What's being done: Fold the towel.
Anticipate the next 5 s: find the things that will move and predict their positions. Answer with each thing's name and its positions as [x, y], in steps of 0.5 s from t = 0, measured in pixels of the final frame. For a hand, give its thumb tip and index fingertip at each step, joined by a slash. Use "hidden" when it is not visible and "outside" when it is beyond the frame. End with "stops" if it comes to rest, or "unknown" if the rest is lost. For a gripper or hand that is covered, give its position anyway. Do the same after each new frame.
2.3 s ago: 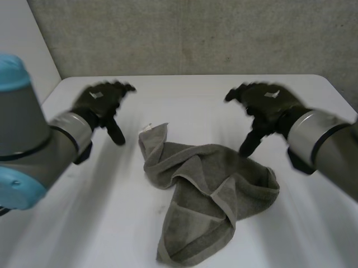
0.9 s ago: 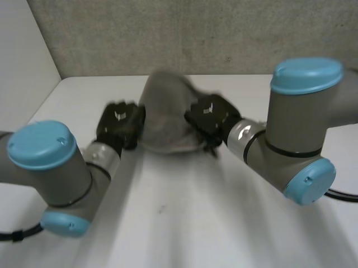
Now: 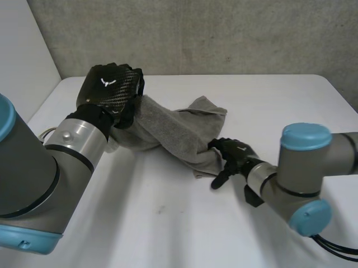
gray towel: [171, 131] [187, 114] [197, 111] [200, 117] [194, 125] [189, 133] [186, 137] [184, 135] [187, 137] [190, 140] [191, 142]
left robot hand: [130, 116]/[142, 92] [111, 105]/[120, 83] [108, 97]/[116, 76] [115, 97]/[121, 77] [111, 120]/[118, 102] [106, 144]/[114, 128] [105, 154]/[112, 138] [105, 154]/[112, 138] [102, 180]/[115, 151] [94, 186]/[110, 148] [104, 181]/[119, 148]
right robot hand: [214, 187]/[209, 147] [270, 92]/[270, 70] [285, 57]/[282, 43] [274, 71]/[266, 55] [274, 114]/[265, 92] [275, 156]/[264, 128] [272, 174]/[262, 148] [267, 165]/[261, 149] [280, 162]/[273, 150] [295, 167]/[287, 154] [297, 171]/[290, 158]

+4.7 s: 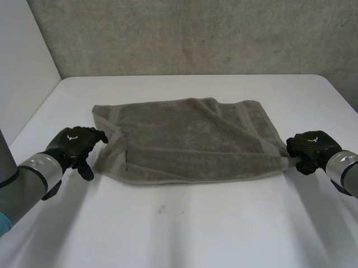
gray towel: [190, 142] [191, 143] [191, 143] [189, 176] [188, 173] [187, 161] [186, 149] [190, 167] [192, 182] stops
left robot hand: [90, 178]/[106, 141] [113, 183]/[128, 153] [114, 172]/[123, 159] [69, 203]/[84, 190] [69, 200]/[84, 187] [80, 190]/[93, 177] [91, 179]/[103, 166] [70, 199]/[83, 184] [69, 208]/[85, 183] [79, 222]/[94, 197] [85, 230]/[101, 204]
right robot hand: [298, 167]/[291, 155] [296, 173]/[289, 160] [295, 173]/[289, 161] [321, 203]/[297, 184] [314, 200]/[290, 180] [299, 190]/[278, 169] [283, 180]/[266, 159] [310, 201]/[287, 183] [317, 204]/[292, 182] [305, 195]/[287, 174] [300, 193]/[284, 172]

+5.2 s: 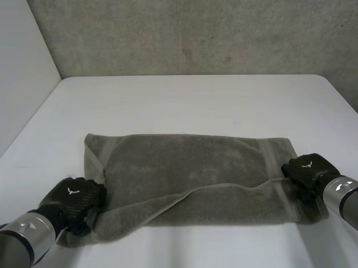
gray towel: [192, 183] [196, 167] [195, 129] [183, 63] [189, 157] [196, 167] [202, 169] [199, 111] [193, 76] [196, 143] [197, 142]
left robot hand: [87, 232]/[102, 206] [83, 185]/[95, 170] [77, 127]/[85, 116] [70, 87]/[79, 75] [80, 182]/[90, 172] [84, 181]/[95, 170] [90, 169]/[101, 159] [85, 107]/[94, 96] [80, 89]/[87, 78] [88, 172]/[100, 152] [77, 181]/[93, 152]
right robot hand: [300, 194]/[284, 173] [295, 157]/[281, 140] [292, 109]/[279, 93] [298, 88]/[284, 68] [297, 188]/[276, 168] [305, 183]/[284, 164] [308, 170]/[287, 152] [313, 110]/[299, 91] [315, 95]/[303, 73] [300, 169]/[284, 146] [308, 171]/[294, 147]

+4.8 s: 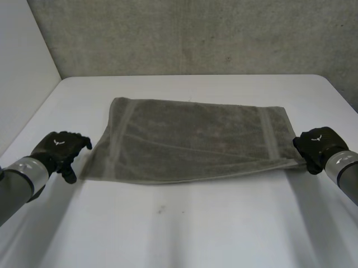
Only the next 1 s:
left robot hand: [73, 181]/[90, 148] [83, 180]/[98, 158] [86, 177]/[97, 163]
right robot hand: [308, 167]/[295, 144] [307, 175]/[293, 151] [307, 179]/[293, 155]

